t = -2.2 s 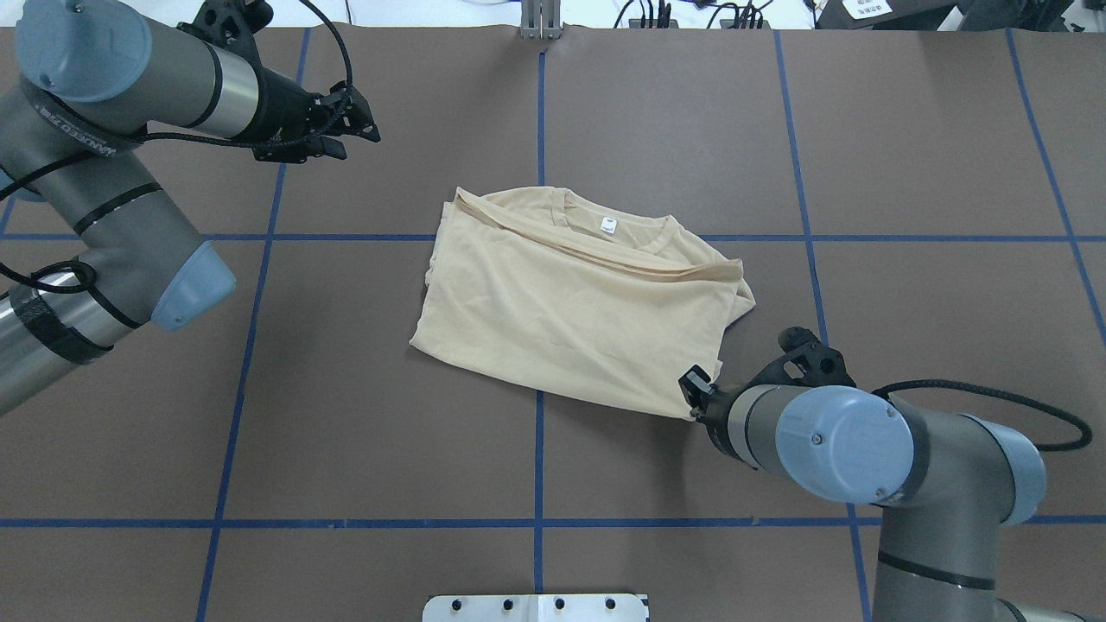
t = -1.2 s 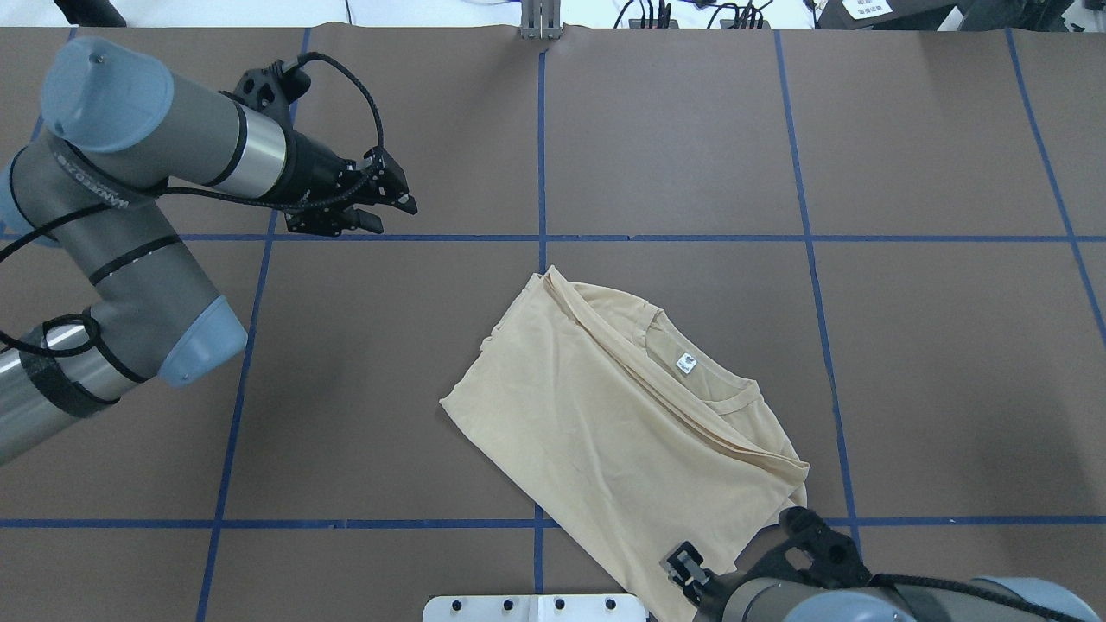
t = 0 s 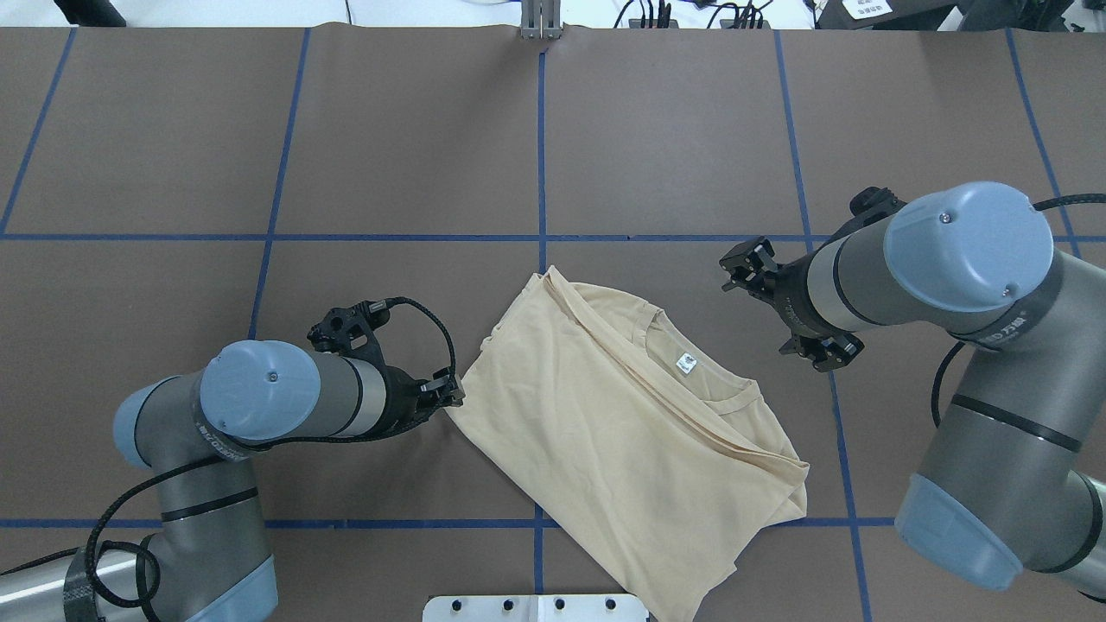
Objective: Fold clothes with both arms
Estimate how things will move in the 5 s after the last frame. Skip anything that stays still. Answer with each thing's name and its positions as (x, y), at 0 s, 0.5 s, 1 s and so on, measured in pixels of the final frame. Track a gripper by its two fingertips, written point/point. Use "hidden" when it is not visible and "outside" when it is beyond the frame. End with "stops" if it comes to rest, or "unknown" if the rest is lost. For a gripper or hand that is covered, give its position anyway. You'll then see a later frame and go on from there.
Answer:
cream T-shirt: (627, 435) (627, 435) (627, 435) (627, 435) (595, 408) (554, 364) (524, 332) stops
robot's left gripper: (427, 412)/(459, 398) (428, 403)/(459, 390) (437, 401)/(464, 391) (451, 395)/(455, 394) (431, 320)/(433, 320) (446, 199)/(448, 199) (433, 163)/(457, 157) (362, 165)/(390, 160) (337, 173)/(366, 169) stops
robot's right gripper: (730, 288)/(783, 345) (734, 287)/(786, 343) (735, 289)/(787, 344) (736, 290)/(787, 345) (735, 292)/(786, 346) (700, 303)/(749, 355) (620, 337)/(672, 382) (569, 388)/(628, 413) (577, 427)/(606, 423) (578, 439)/(605, 429) (588, 443)/(597, 439)

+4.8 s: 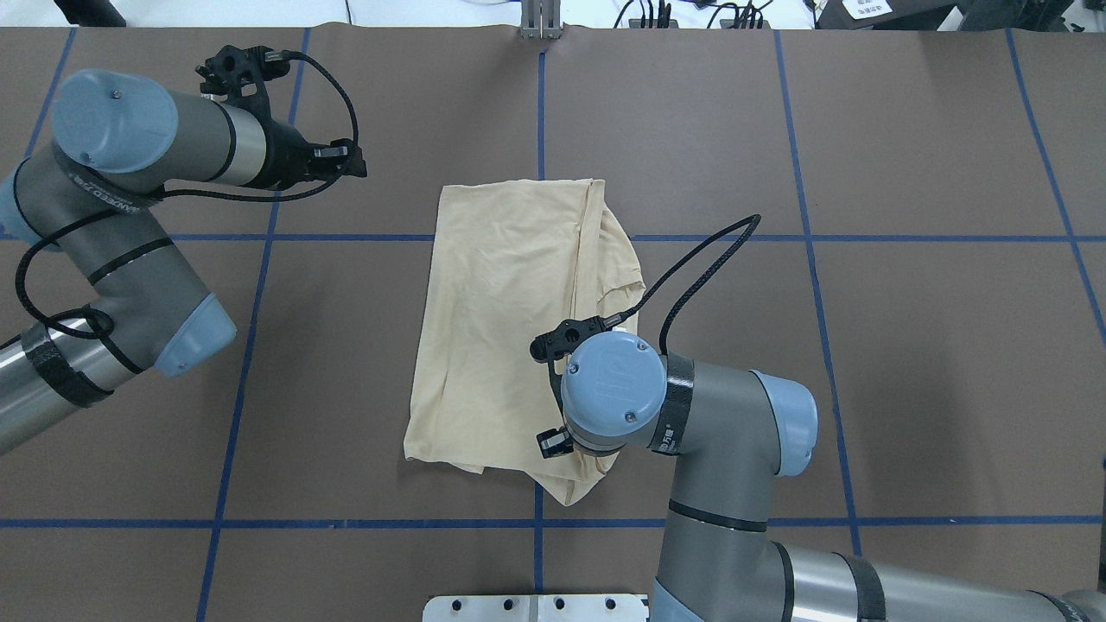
robot's right gripper: (581, 442)/(602, 434) (592, 443)/(593, 443) (615, 446)/(615, 446) (625, 467)/(625, 467) (614, 462)/(636, 459) (584, 442)/(646, 465) (584, 442)/(632, 487) (586, 440)/(629, 489) (588, 441)/(628, 487) (594, 449)/(619, 479) (605, 464)/(606, 466)

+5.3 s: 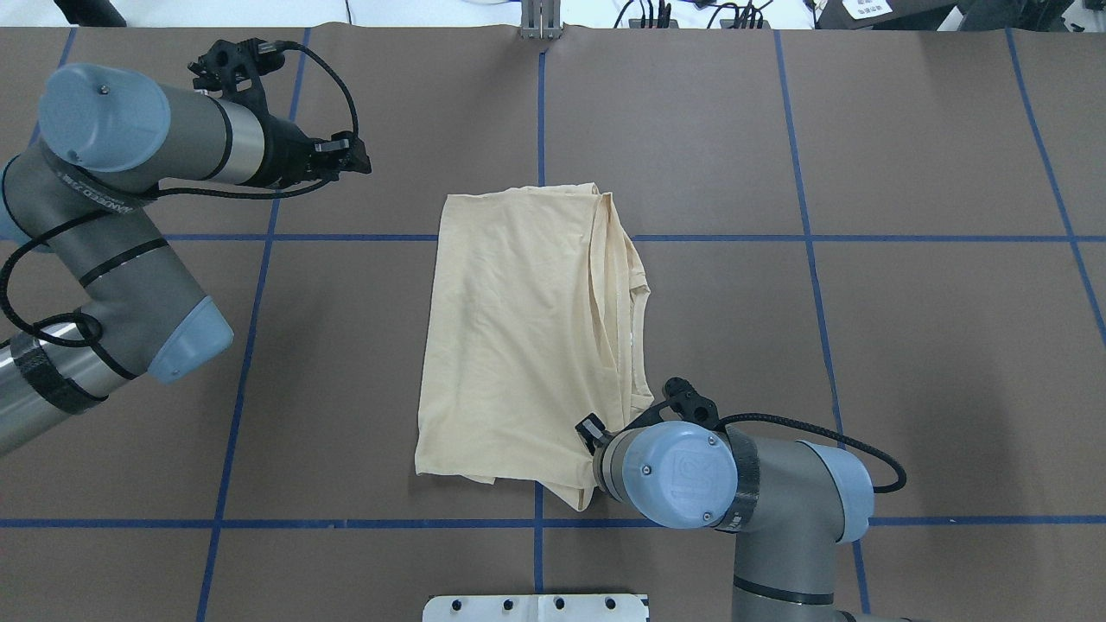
cream T-shirt: (529, 339) (538, 346) (548, 353) stops
robot's left gripper: (340, 173)/(370, 165) (394, 243)/(421, 224) (424, 381)/(450, 360) (429, 461)/(456, 440) (436, 492)/(463, 473) (445, 511)/(464, 498) (450, 516)/(467, 504) (452, 515)/(469, 504) (460, 505)/(460, 505) stops
robot's right gripper: (604, 462)/(606, 464) (618, 463)/(619, 465) (639, 464)/(640, 466) stops

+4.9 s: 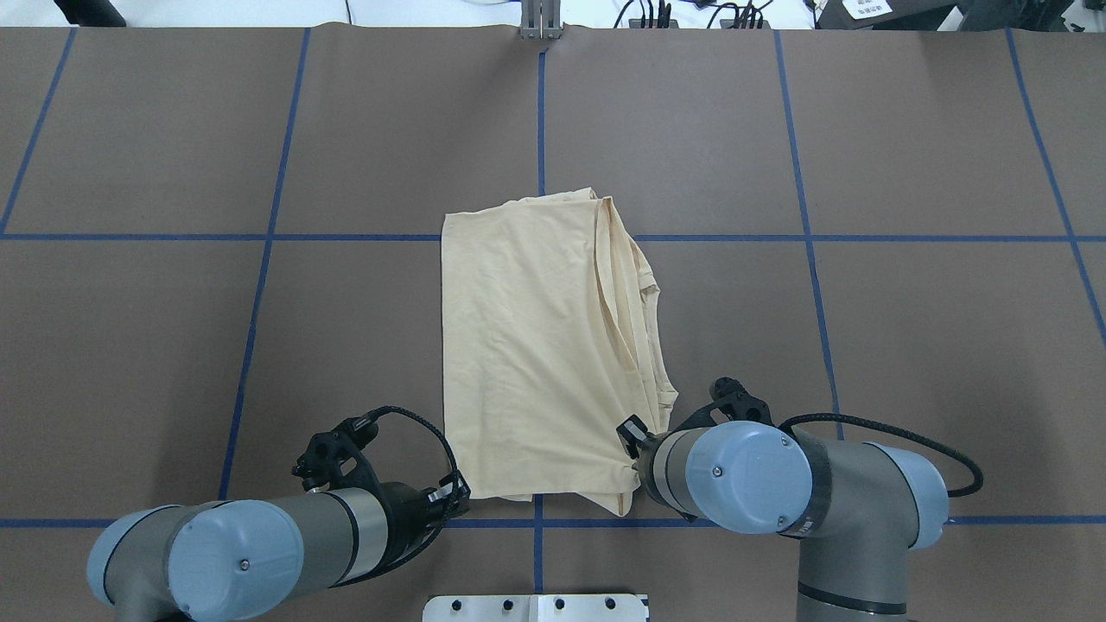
cream T-shirt: (550, 354) (550, 354) (550, 354) (550, 354) (550, 354) (550, 354) (548, 372) (549, 394) (547, 348) (551, 326) (545, 312)
robot's left gripper: (463, 503)/(464, 503) (459, 518)/(462, 516) (443, 510)/(459, 499) (446, 509)/(462, 498) (455, 507)/(468, 498) (464, 499)/(465, 498) (464, 518)/(465, 518) (461, 538)/(461, 538) (439, 406)/(439, 405) (438, 297)/(438, 296) (435, 260)/(436, 259)
robot's right gripper: (641, 465)/(642, 467) (641, 465)/(642, 467) (641, 466)/(642, 469) (641, 467)/(643, 469) (641, 467)/(643, 469) (641, 467)/(643, 469) (640, 470)/(641, 472) (650, 488)/(651, 490) (633, 362)/(634, 364) (622, 277)/(624, 279) (603, 232)/(604, 234)

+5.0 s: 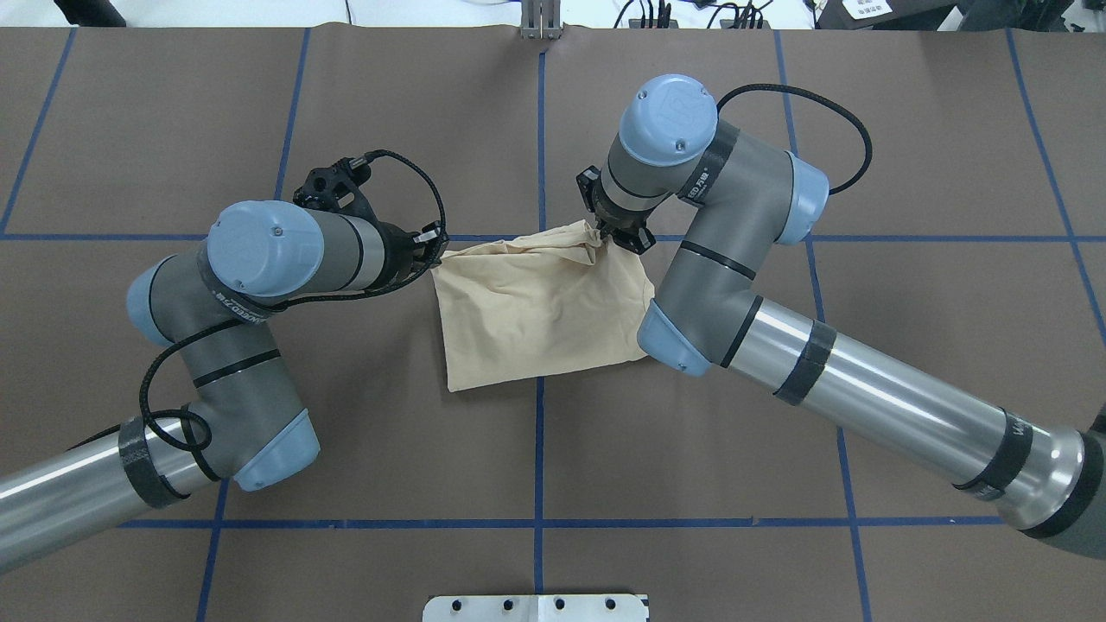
robot's left gripper: (435, 258)/(436, 257) (408, 219)/(435, 204) (382, 193)/(415, 181) (251, 169)/(287, 172) outside/(40, 166) outside outside outside outside outside outside
robot's right gripper: (603, 231)/(604, 233) (596, 175)/(622, 197) (653, 115)/(702, 149) (817, 121)/(874, 142) (1030, 157)/(1091, 161) outside outside outside outside outside outside

